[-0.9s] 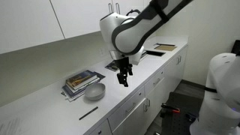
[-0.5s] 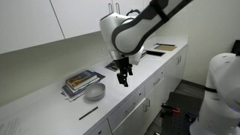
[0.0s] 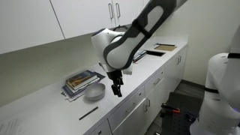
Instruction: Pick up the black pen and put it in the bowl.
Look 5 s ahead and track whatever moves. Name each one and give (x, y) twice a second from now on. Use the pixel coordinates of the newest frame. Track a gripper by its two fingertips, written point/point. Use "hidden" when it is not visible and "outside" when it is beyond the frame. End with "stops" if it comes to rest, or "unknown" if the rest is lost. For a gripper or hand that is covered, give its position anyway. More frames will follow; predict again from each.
gripper: (122, 85)/(120, 95) (102, 103)/(104, 114) (92, 108)/(95, 117) (85, 111)/(88, 120) (84, 113)/(86, 119) (84, 114)/(85, 115) (85, 113)/(86, 113) (85, 111)/(88, 116) (84, 112)/(87, 118) (87, 115)/(90, 117) (89, 117)/(90, 118)

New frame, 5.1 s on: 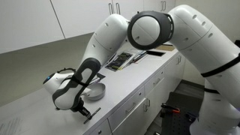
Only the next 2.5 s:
black pen: (92, 116) (91, 112) (86, 100) (86, 93) (91, 89) (97, 93)
gripper: (89, 117)/(90, 118) (89, 114)/(90, 115) (82, 101)/(83, 101) (84, 93)/(84, 94) (88, 87)/(89, 88) (88, 84)/(91, 90)

